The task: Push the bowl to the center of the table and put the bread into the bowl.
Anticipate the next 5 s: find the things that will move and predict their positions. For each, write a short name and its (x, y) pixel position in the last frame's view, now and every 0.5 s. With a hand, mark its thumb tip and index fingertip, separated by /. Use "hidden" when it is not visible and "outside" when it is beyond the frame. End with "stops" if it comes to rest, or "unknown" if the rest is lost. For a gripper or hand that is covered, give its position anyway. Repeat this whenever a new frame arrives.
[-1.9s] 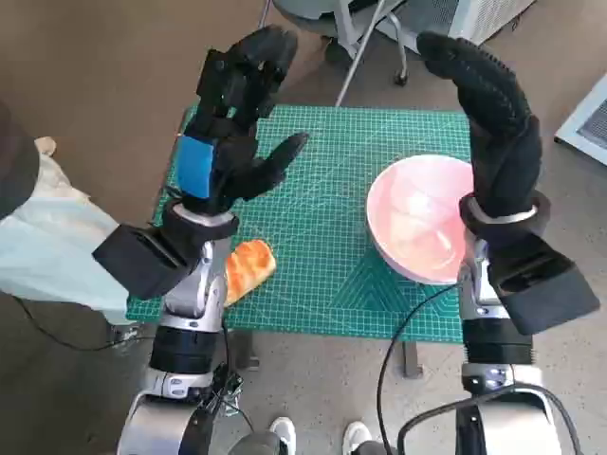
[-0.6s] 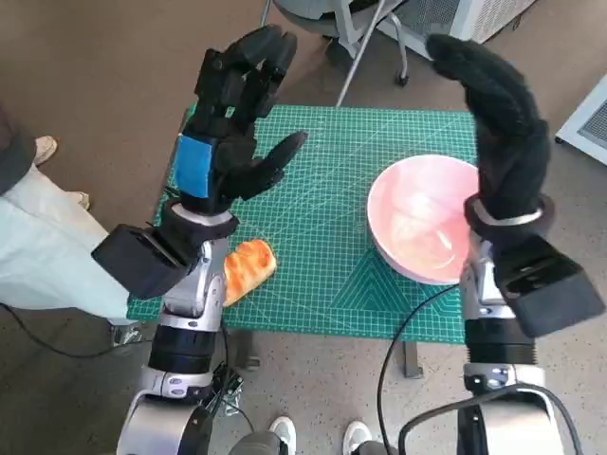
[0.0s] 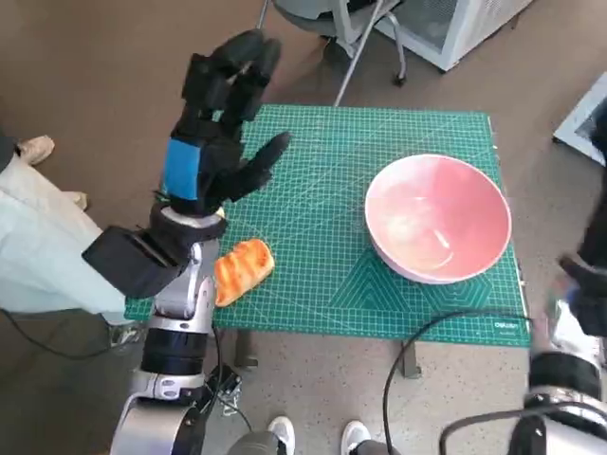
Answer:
pink bowl: (438, 219) (438, 219) (438, 219) (409, 212) (379, 206) (356, 202) stops
long bread roll: (237, 272) (237, 272) (237, 272) (237, 272) (237, 272) (237, 272) (237, 272) (237, 272) (237, 271) (235, 267) (230, 262)
left robot hand: (288, 134)/(277, 41) (293, 140)/(281, 47) (286, 139)/(273, 45) (264, 156)/(248, 62) (241, 172)/(223, 79) (228, 200)/(208, 112) (216, 242)/(193, 154) (237, 280)/(227, 202) (254, 296)/(247, 228) (251, 287)/(252, 233) (243, 284)/(248, 231)
right robot hand: (605, 171)/(596, 118) (605, 197)/(572, 173) (570, 210)/(529, 194) (544, 186)/(504, 171) (519, 161)/(479, 148) (499, 142)/(456, 131) (511, 103)/(466, 89) (525, 82)/(437, 31) (538, 111)/(435, 36) (527, 120)/(423, 44) (522, 127)/(417, 54)

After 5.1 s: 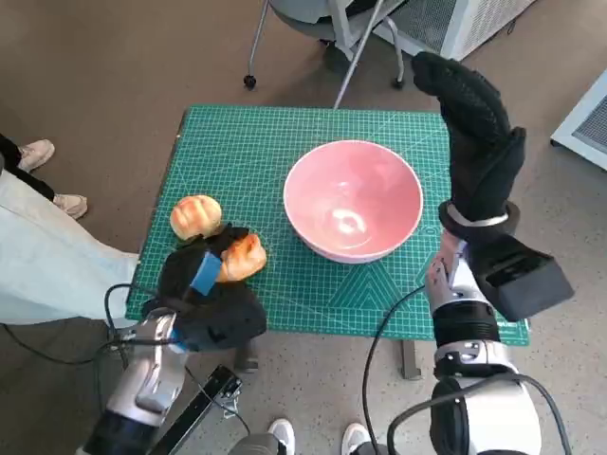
long bread roll: (230, 261) (224, 216) (279, 154) (348, 146) (361, 182) (361, 208) (356, 208) (357, 218) (358, 214) (354, 214) (351, 216)
left robot hand: (241, 283)/(248, 230) (243, 245)/(244, 180) (292, 188)/(303, 113) (348, 178)/(380, 110) (352, 205)/(390, 149) (342, 217)/(392, 145) (275, 177)/(305, 83) (184, 193)/(199, 105) (188, 217)/(205, 142) (198, 231)/(216, 167) (212, 233)/(227, 187)
right robot hand: (522, 129)/(416, 56) (526, 134)/(416, 60) (530, 139)/(421, 65) (533, 144)/(426, 69) (539, 149)/(434, 73) (546, 151)/(441, 71) (551, 150)/(444, 68) (547, 151)/(439, 73) (547, 148)/(438, 72) (548, 147)/(440, 71) (554, 149)/(444, 69)

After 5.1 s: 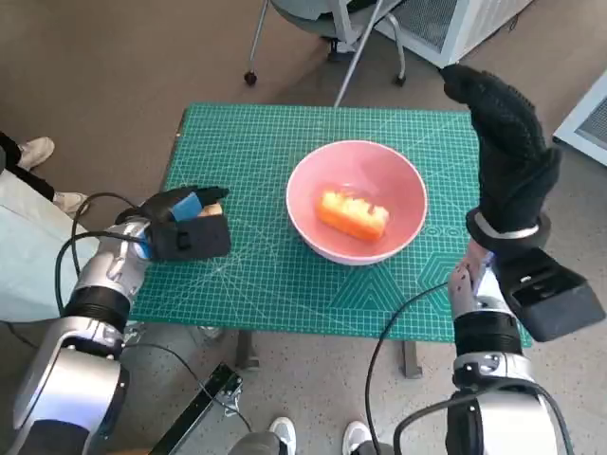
round bread bun: (198, 217) (198, 208) (221, 173) (283, 130) (344, 173) (342, 216) (338, 236) (342, 237) stops
left robot hand: (214, 233)/(229, 191) (213, 226)/(227, 192) (235, 195)/(251, 159) (294, 158)/(318, 111) (348, 195)/(385, 153) (351, 203)/(391, 124) (374, 147)/(372, 17) (344, 145)/(333, 12) (327, 139)/(314, 8) (313, 133)/(299, 3) (302, 128)/(287, 0)
right robot hand: (556, 149)/(445, 69) (556, 152)/(444, 70) (554, 154)/(442, 73) (547, 154)/(437, 75) (538, 154)/(429, 76) (541, 153)/(432, 72) (544, 151)/(436, 68) (559, 129)/(444, 42) (561, 118)/(441, 31) (558, 109)/(436, 23) (557, 102)/(432, 17)

